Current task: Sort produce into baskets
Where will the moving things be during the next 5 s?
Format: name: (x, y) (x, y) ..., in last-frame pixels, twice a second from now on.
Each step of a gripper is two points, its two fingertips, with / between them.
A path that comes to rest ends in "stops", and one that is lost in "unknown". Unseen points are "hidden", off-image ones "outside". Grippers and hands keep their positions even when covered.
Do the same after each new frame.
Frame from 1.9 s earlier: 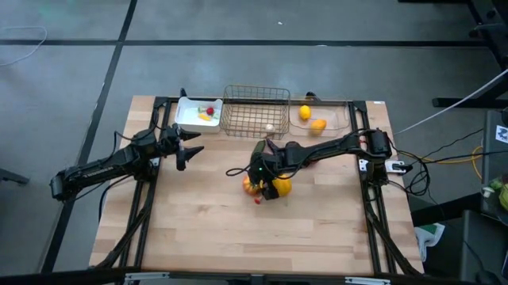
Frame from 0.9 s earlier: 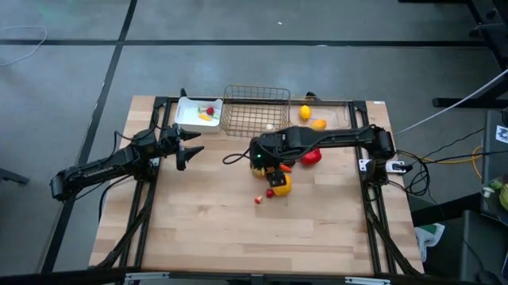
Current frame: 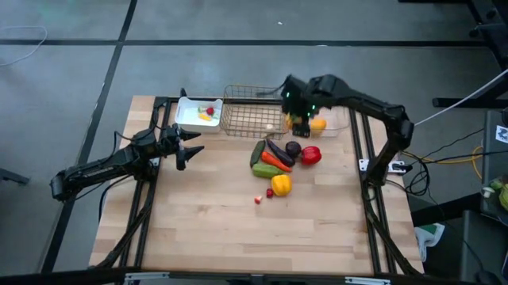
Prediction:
robot's right gripper: (295, 128)/(298, 112) (302, 115)/(309, 102) (302, 126)/(308, 114) (300, 128)/(307, 117) (302, 125)/(309, 114) (298, 125)/(306, 112) (300, 124)/(307, 110) (295, 126)/(303, 115) (288, 140)/(296, 125) (282, 152)/(288, 134) (280, 159)/(287, 142)

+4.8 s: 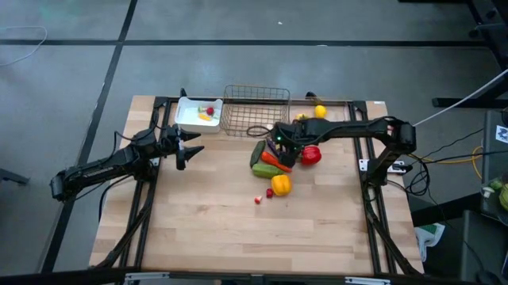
purple eggplant: (279, 153) (279, 153) (279, 152) (278, 155) (277, 151) (269, 140) (264, 120) (262, 113) (259, 112) (258, 114) (260, 118)
robot's right gripper: (281, 156)/(288, 139) (280, 161)/(287, 145) (283, 163)/(289, 151) (283, 165)/(286, 159) (284, 161)/(287, 154) (277, 149)/(279, 140) (275, 129)/(276, 120) (272, 117)/(273, 109) (266, 121)/(267, 113) stops

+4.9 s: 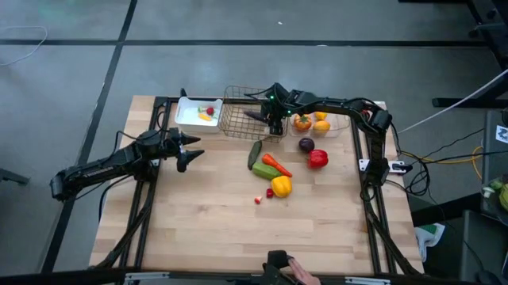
robot's right gripper: (266, 123)/(267, 112) (269, 121)/(269, 108) (284, 126)/(283, 111) (293, 152)/(295, 136) (279, 171)/(288, 158) (278, 177)/(293, 165) (272, 182)/(287, 171) (274, 186)/(290, 175) stops

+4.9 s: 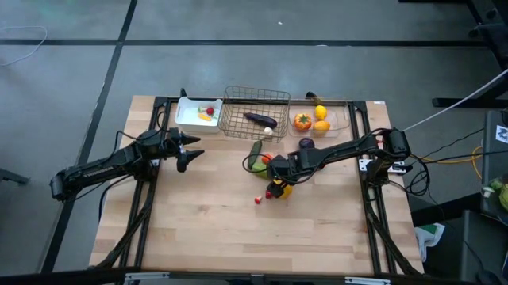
yellow bell pepper: (282, 188) (283, 187) (284, 186) (275, 169) (266, 134) (262, 116) (259, 114) (259, 115) (260, 120) (261, 126) (262, 128)
robot's right gripper: (274, 190)/(287, 178) (275, 190)/(287, 177) (276, 190)/(286, 180) (275, 178)/(284, 166) (263, 138)/(270, 124) (260, 117)/(267, 103) (257, 120)/(264, 107) (257, 120)/(264, 108) (255, 122)/(264, 107) (259, 117)/(267, 102) (271, 111)/(280, 93)

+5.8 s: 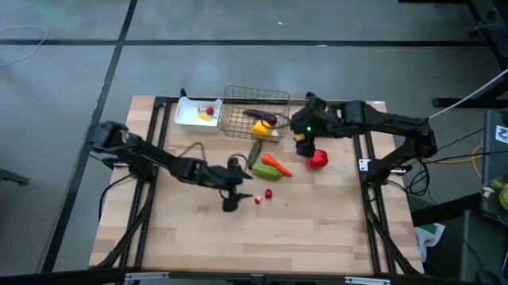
red and white strawberry: (258, 199) (258, 199) (258, 199) (258, 199) (258, 198) (256, 187) (235, 142) (214, 113) (210, 108) stops
robot's left gripper: (253, 179)/(253, 195) (258, 187)/(260, 202) (260, 193)/(262, 208) (259, 192)/(261, 206) (259, 194)/(260, 203) (261, 189)/(262, 194) (240, 141)/(242, 146) (203, 99)/(208, 102) (195, 104)/(200, 106) (198, 114)/(203, 116) (194, 112)/(203, 115)
robot's right gripper: (294, 138)/(300, 116) (305, 152)/(309, 130) (308, 164)/(314, 144) (292, 184)/(295, 165) (290, 188)/(293, 169) stops

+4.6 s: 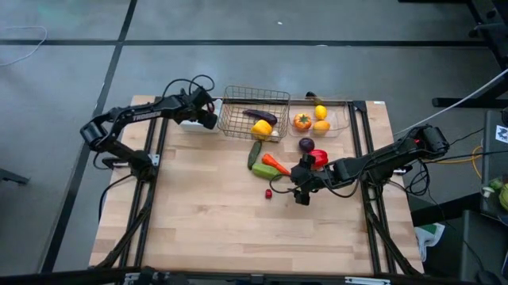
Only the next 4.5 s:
robot's left gripper: (196, 113)/(203, 116) (194, 112)/(203, 115) (198, 103)/(207, 107) (232, 117)/(237, 125) (252, 153)/(252, 163) (268, 182)/(268, 193) (270, 187)/(269, 197) stops

